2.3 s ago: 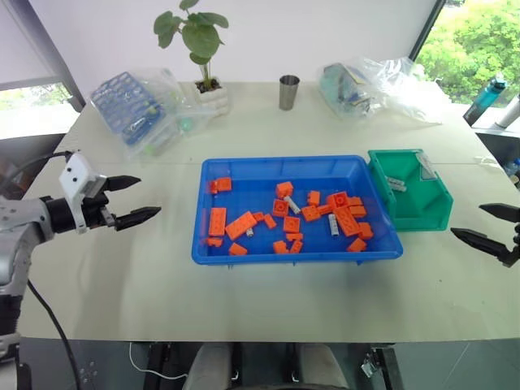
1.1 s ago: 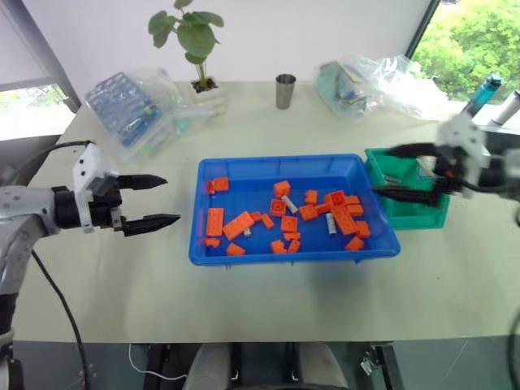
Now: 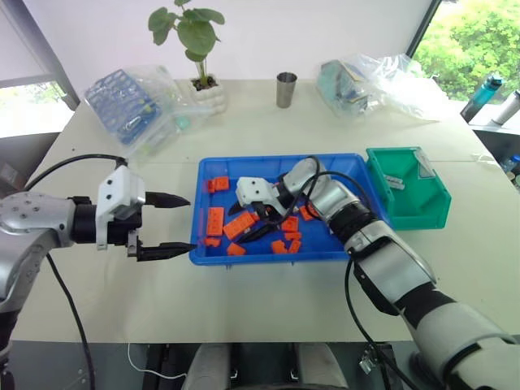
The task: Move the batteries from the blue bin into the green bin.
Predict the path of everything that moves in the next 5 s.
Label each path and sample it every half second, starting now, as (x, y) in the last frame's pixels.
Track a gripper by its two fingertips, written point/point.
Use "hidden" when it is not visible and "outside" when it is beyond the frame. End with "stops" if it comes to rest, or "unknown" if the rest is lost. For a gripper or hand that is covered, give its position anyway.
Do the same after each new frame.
long orange brick: (239, 225) (235, 221) (240, 206) (244, 202) stops
gray battery: (245, 227) (249, 225) (245, 224) (245, 224) (246, 223) (246, 223) (237, 227) (233, 229) (232, 230) (231, 232) (340, 176)
left gripper: (191, 203)/(197, 246) (194, 198)/(201, 240) (197, 193)/(204, 236) (202, 197)/(208, 240) (204, 199)/(209, 242) (205, 198)/(209, 241) (206, 196)/(212, 240) (207, 195)/(212, 239) (203, 201)/(207, 243) (202, 202)/(206, 243) (213, 193)/(220, 234)
right gripper: (228, 214)/(236, 242) (226, 215)/(231, 230) (235, 181)/(233, 206) (252, 196)/(242, 221) (257, 212)/(244, 233) (255, 219)/(240, 236) (245, 219)/(236, 229) (240, 221)/(232, 230) (237, 223)/(228, 235) (232, 227)/(227, 235) (341, 173)/(335, 179)

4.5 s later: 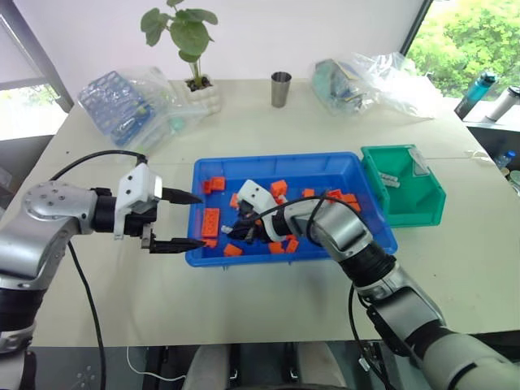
gray battery: (231, 232) (340, 176) (396, 161) hidden (395, 179) (396, 179) (396, 179) (395, 178) hidden hidden (396, 179)
gray battery: (286, 203) (288, 203) (290, 203) (292, 204) (292, 204) (292, 204) (291, 197) (350, 188) hidden hidden (398, 183)
square orange brick: hidden (279, 206) (279, 206) (281, 206) (281, 206) (278, 206) (269, 210) stops
left gripper: (202, 202)/(206, 243) (213, 193)/(220, 234) (217, 188)/(225, 229) (217, 186)/(226, 226) (215, 180)/(226, 222) (216, 178)/(227, 219) (217, 176)/(227, 218) (224, 176)/(233, 217) (232, 177)/(240, 219) (234, 179)/(242, 221) (236, 180)/(245, 224)
right gripper: (232, 227)/(227, 235) (341, 173)/(335, 179) (378, 163)/(370, 170) (336, 170)/(320, 186) (310, 188)/(290, 209) (301, 194)/(284, 212) (292, 194)/(287, 200) (359, 169)/(342, 178) (388, 156)/(362, 170) (364, 187)/(340, 199) (340, 217)/(318, 227)

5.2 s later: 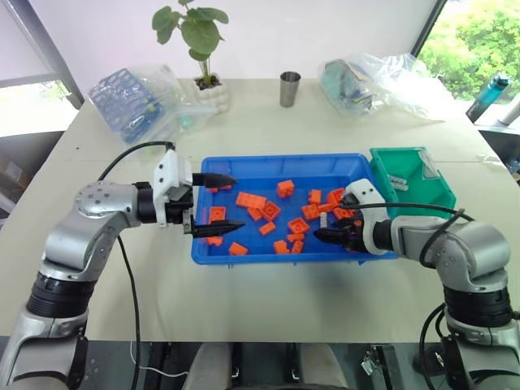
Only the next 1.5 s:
gray battery: (323, 223) (320, 221) (398, 156) (409, 206)
right gripper: (332, 223)/(313, 233) (323, 220)/(317, 225) (398, 158)/(392, 161) (415, 158)/(395, 170)

